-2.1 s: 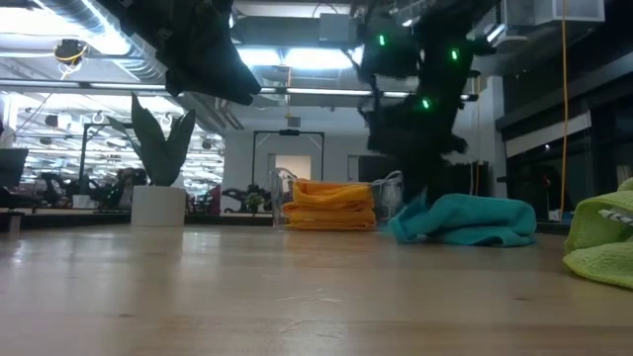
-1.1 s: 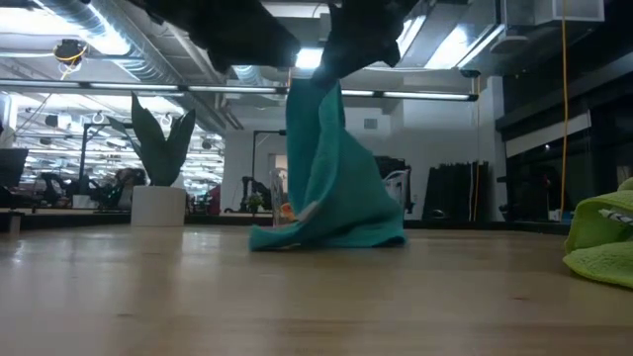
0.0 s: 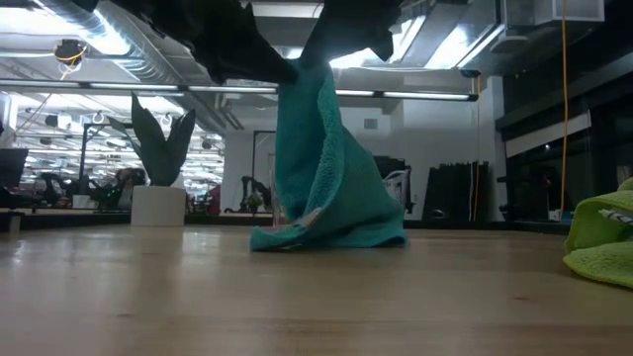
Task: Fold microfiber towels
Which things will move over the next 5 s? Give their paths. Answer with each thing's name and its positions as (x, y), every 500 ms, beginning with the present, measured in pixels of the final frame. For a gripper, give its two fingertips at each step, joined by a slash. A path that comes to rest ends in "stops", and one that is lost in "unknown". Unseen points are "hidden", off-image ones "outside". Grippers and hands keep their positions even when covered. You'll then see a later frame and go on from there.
teal microfiber towel: (328, 176) (327, 183) (325, 185) (322, 185) (322, 185) (322, 185) (321, 185) (332, 173) (351, 153) (300, 114) (257, 64)
robot's left gripper: (294, 81)/(294, 80) (294, 80)/(294, 80) (295, 78)/(295, 78) (296, 76)/(296, 76) (296, 76)/(296, 76) (296, 76)/(296, 76) (296, 76)/(296, 76) (291, 76)/(291, 76) (278, 47)/(278, 47) outside outside
robot's right gripper: (300, 66)/(300, 67) (329, 97)/(338, 105) (325, 185)/(334, 188) (328, 271)/(340, 270) (300, 248)/(331, 248) (263, 247)/(314, 258) (278, 247)/(310, 251) (287, 282)/(288, 282) (459, 148)/(459, 148) (461, 69)/(460, 69) outside

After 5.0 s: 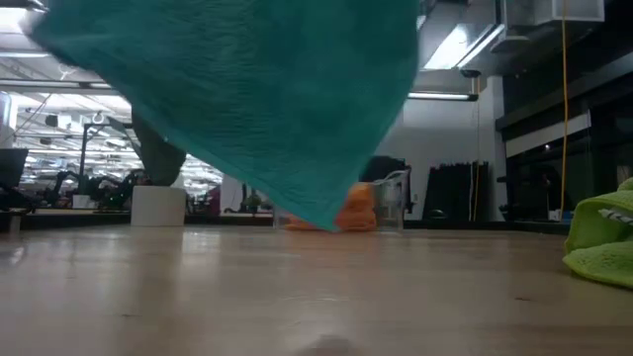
teal microfiber towel: (257, 64) (335, 176) (336, 188) (336, 201) (340, 219) (346, 240) (351, 257) stops
robot's left gripper: outside (239, 50)/(239, 50) (237, 117)/(237, 117) (208, 145)/(208, 145) (204, 146)/(205, 149) (216, 141)/(218, 142) (224, 144)/(225, 142) (249, 222)/(251, 222) (266, 224)/(268, 222) (264, 225)/(266, 223) (260, 233)/(262, 230)
robot's right gripper: outside (453, 131)/(453, 131) (440, 158)/(439, 158) (377, 131)/(376, 131) (457, 112)/(417, 145) (414, 152)/(384, 173) (463, 239)/(422, 234) (438, 240)/(405, 233) (435, 239)/(403, 232) (421, 236)/(394, 227) (420, 235)/(393, 227)

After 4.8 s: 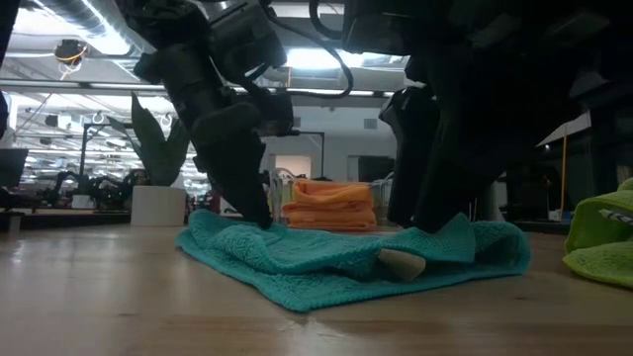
teal microfiber towel: (351, 257) (350, 257) (364, 269) stops
robot's left gripper: (263, 229)/(266, 227) (259, 241)/(261, 237) (273, 232)/(266, 226) (260, 238)/(253, 235) (258, 237)/(255, 237) (261, 236)/(261, 236) stops
robot's right gripper: (421, 235)/(393, 227) (421, 235)/(393, 226) (421, 235)/(394, 226) (418, 235)/(392, 226) (418, 235)/(392, 226) (403, 220)/(378, 208) (492, 223)/(424, 201) (546, 271)/(451, 235) (434, 227)/(389, 189) (385, 185)/(373, 154) (492, 228)/(454, 197)

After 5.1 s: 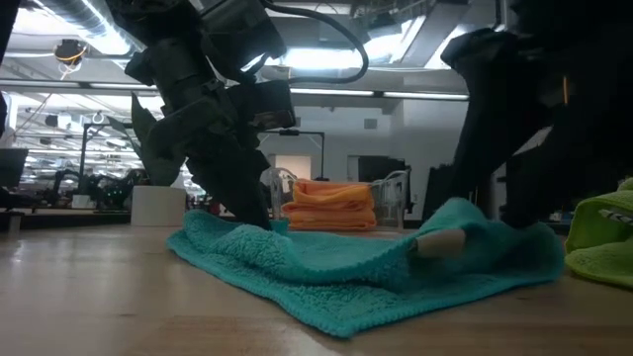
teal microfiber towel: (364, 267) (364, 267) (364, 267) (364, 267) (364, 267) (364, 267) (376, 234) (377, 229) stops
robot's left gripper: (266, 235)/(266, 235) (266, 234)/(266, 234) (266, 234)/(266, 234) (266, 234)/(266, 234) (266, 234)/(266, 234) (266, 234)/(266, 234) (287, 183)/(286, 183) (274, 172)/(269, 167) (268, 219)/(264, 215) (254, 236)/(243, 229) (255, 239)/(244, 238)
robot's right gripper: (499, 231)/(449, 199) (464, 231)/(421, 197) (517, 260)/(441, 217) (455, 268)/(410, 231) (449, 265)/(418, 242) (433, 253)/(431, 251) (412, 157)/(411, 156) (418, 133)/(418, 133) stops

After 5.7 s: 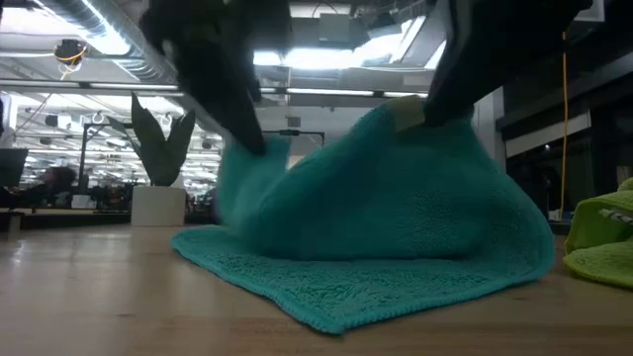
teal microfiber towel: (374, 222) (306, 148) (242, 116) (203, 226) (204, 227) (205, 216) (193, 218) (193, 255) stops
robot's left gripper: (261, 159)/(261, 159) outside outside (143, 135)/(143, 135) (150, 142)/(150, 142) (73, 141)/(73, 141) (13, 135)/(13, 135) outside (34, 145)/(11, 137) (69, 208)/(57, 213) (15, 223)/outside
robot's right gripper: (426, 129)/(426, 129) outside outside (339, 146)/(339, 146) (340, 168)/(340, 168) (360, 171)/(360, 171) (370, 218)/(369, 218) (405, 227)/(379, 224) (515, 181)/(430, 215) (321, 204)/(325, 194) (306, 243)/(315, 230)

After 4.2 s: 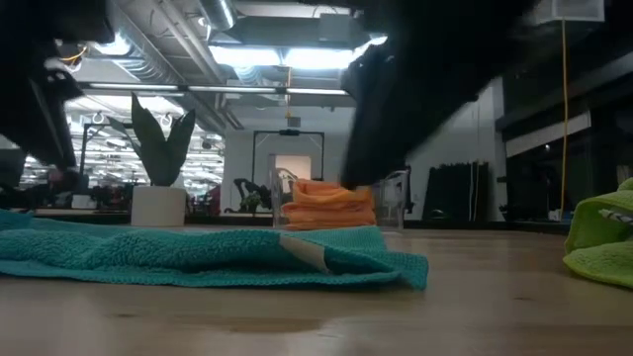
teal microfiber towel: (193, 255) (193, 255) (189, 255) (188, 255) (188, 255) (186, 256) (164, 257) (154, 250) (153, 248) (114, 270) (104, 272)
robot's left gripper: (68, 165)/(56, 162) (56, 215)/(44, 220) outside outside outside outside outside outside outside (4, 156)/outside (9, 155)/outside
robot's right gripper: (372, 191)/(351, 195) (300, 208)/(308, 197) (313, 252)/(322, 238) (304, 240)/(312, 226) (189, 181)/(210, 182) (127, 228)/(170, 231) (96, 305)/(99, 288) (131, 125)/(152, 137) (146, 207)/(185, 211) (83, 281)/(111, 268) (95, 173)/(94, 200)

